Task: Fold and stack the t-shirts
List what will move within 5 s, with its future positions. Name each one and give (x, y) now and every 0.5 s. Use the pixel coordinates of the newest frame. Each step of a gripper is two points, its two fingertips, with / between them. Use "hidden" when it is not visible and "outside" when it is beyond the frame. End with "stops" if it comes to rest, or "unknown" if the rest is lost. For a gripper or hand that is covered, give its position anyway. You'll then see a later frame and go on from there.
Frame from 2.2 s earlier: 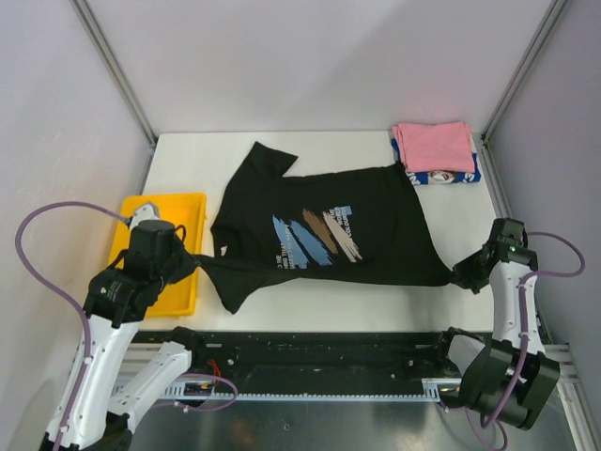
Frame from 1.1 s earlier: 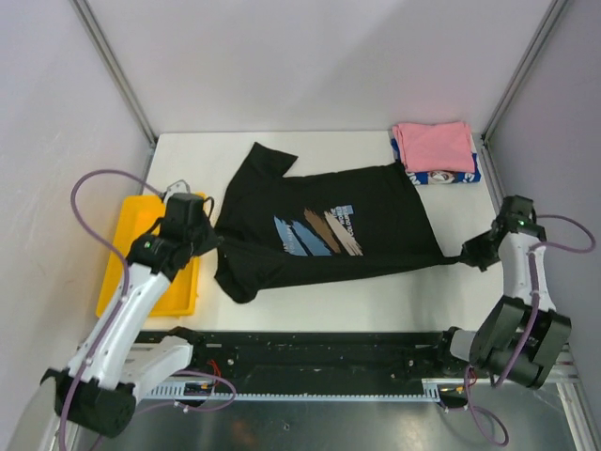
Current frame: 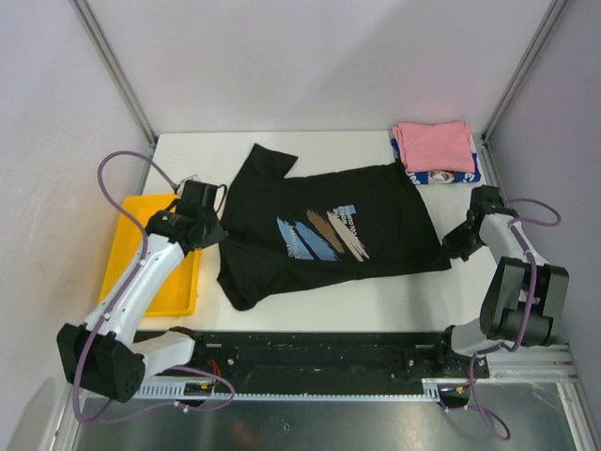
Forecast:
robot's left gripper: (217, 237)/(217, 237) (218, 225)/(218, 225) (222, 220)/(222, 220) (215, 224)/(215, 224) (214, 229)/(214, 229) (215, 242)/(228, 235) (228, 283)/(235, 278) (238, 279)/(239, 278) (232, 262)/(232, 262) (231, 258)/(231, 258) (229, 254)/(229, 254)
robot's right gripper: (444, 255)/(444, 255) (442, 248)/(442, 248) (441, 234)/(441, 234) (437, 230)/(437, 230) (433, 229)/(433, 229) (432, 223)/(444, 236) (436, 257)/(445, 268) (435, 255)/(444, 266) (435, 257)/(443, 267) (435, 256)/(442, 265) (437, 253)/(444, 261)

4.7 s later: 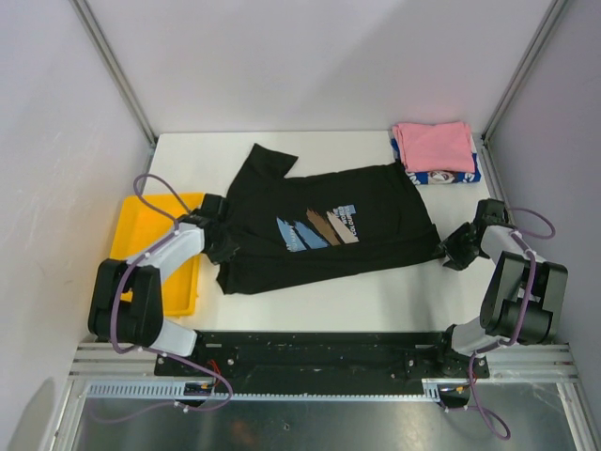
black printed t-shirt: (318, 225) (318, 225) (318, 225) (318, 225) (318, 225) (318, 225) (318, 225) (318, 225) (319, 225) (319, 227) (321, 239)
robot's left gripper: (229, 259)/(229, 259) (228, 254)/(229, 253) (217, 251)/(222, 247) (228, 278)/(232, 275) (226, 280)/(228, 279) (219, 279)/(223, 275) (218, 293)/(224, 288) (219, 295)/(226, 289) (221, 290)/(221, 290) (212, 286)/(212, 286) (209, 297)/(209, 297)
robot's right gripper: (436, 254)/(444, 263) (438, 255)/(442, 259) (440, 257)/(441, 258) (440, 257)/(441, 258) (441, 257)/(441, 258) (441, 257)/(441, 258) (441, 257)/(441, 258) (441, 257)/(441, 257) (441, 258)/(441, 258) (447, 262)/(447, 262) (453, 277)/(453, 277)

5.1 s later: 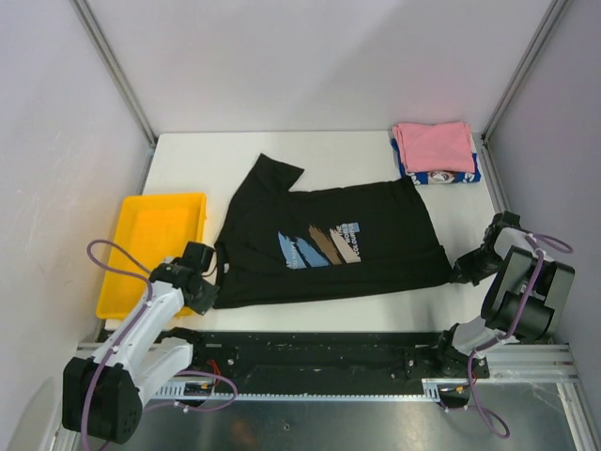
robot's left gripper: (210, 304)/(210, 304) (208, 316)/(217, 303) (206, 284)/(217, 272) (238, 283)/(241, 281) (236, 302)/(238, 301) (235, 302)/(238, 300) (235, 302)/(238, 300) (235, 302)/(239, 300) (232, 302)/(241, 297) (242, 198)/(258, 192) (246, 165)/(258, 162)
robot's right gripper: (453, 281)/(453, 282) (452, 280)/(459, 290) (448, 260)/(457, 269) (416, 261)/(422, 264) (411, 261)/(416, 264) (417, 256)/(421, 259) (427, 247)/(432, 251) (429, 249)/(436, 255) (431, 236)/(447, 249) (415, 203)/(430, 215) (404, 190)/(417, 200)

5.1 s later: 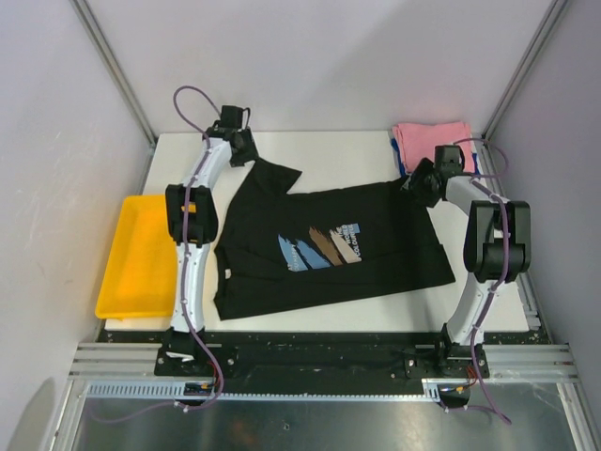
black printed t-shirt: (322, 246) (322, 246) (322, 246) (322, 246) (322, 246) (322, 246) (322, 246) (323, 246) (328, 249) (335, 257) (335, 260)
robot's left gripper: (246, 164)/(257, 160) (252, 166)/(262, 162) (257, 164)/(257, 164) (256, 163)/(256, 163) (257, 163)/(257, 163) (257, 163)/(257, 163) (256, 163)/(256, 163) (252, 155)/(252, 155) (246, 182)/(246, 182) (237, 222)/(237, 222) (233, 233)/(233, 233)
robot's right gripper: (403, 189)/(416, 199) (401, 179)/(415, 188) (398, 174)/(413, 182) (404, 173)/(417, 179) (406, 174)/(416, 178) (409, 175)/(413, 176) (412, 175)/(412, 175) (413, 177)/(413, 177) (420, 191)/(420, 191) (432, 197)/(432, 197) (435, 209)/(435, 209)

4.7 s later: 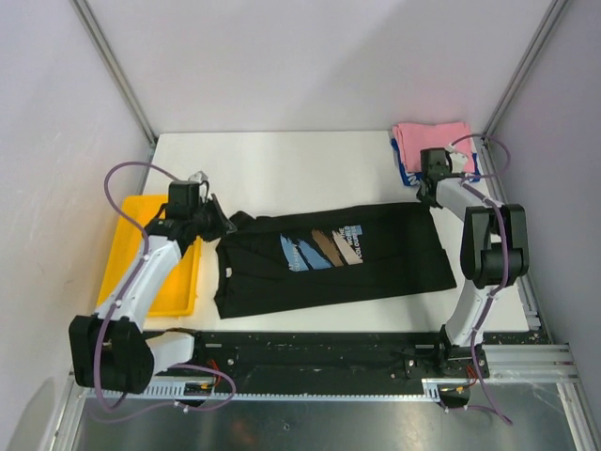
robot's left gripper: (235, 228)/(235, 228) (232, 234)/(232, 234) (229, 245)/(229, 245) (233, 255)/(233, 255) (233, 255)/(233, 255) (233, 255)/(233, 255) (233, 255)/(233, 255) (228, 255)/(228, 255) (225, 260)/(225, 260) (228, 271)/(228, 271) (235, 273)/(235, 273)
robot's right gripper: (432, 201)/(432, 201) (436, 214)/(436, 214) (439, 221)/(439, 221) (438, 220)/(448, 227) (430, 232)/(438, 240) (431, 238)/(439, 245) (435, 242)/(435, 242) (442, 235)/(442, 235) (441, 238)/(442, 239) (439, 235)/(445, 240) (434, 234)/(440, 239)

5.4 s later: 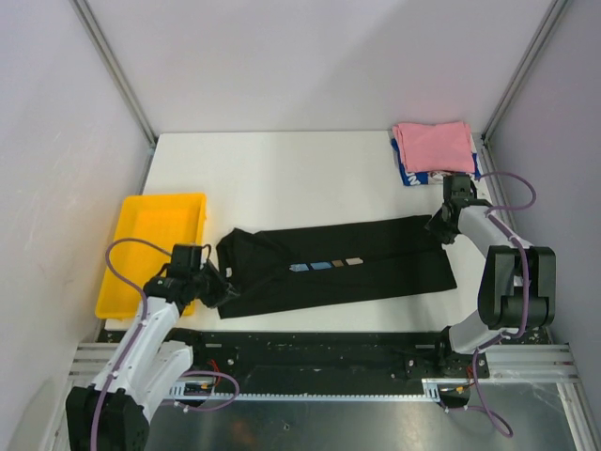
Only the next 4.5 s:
robot's left gripper: (237, 293)/(237, 293) (240, 279)/(240, 279) (251, 293)/(251, 293) (254, 303)/(254, 303) (259, 308)/(259, 308) (253, 306)/(261, 301) (239, 278)/(245, 275) (230, 274)/(234, 271) stops
robot's right gripper: (431, 234)/(437, 238) (427, 231)/(434, 236) (421, 228)/(427, 232) (413, 230)/(419, 234) (381, 223)/(387, 226) (331, 222)/(340, 223) (273, 238)/(285, 234) (255, 258)/(268, 251) (260, 257)/(264, 255) (268, 255)/(269, 255)

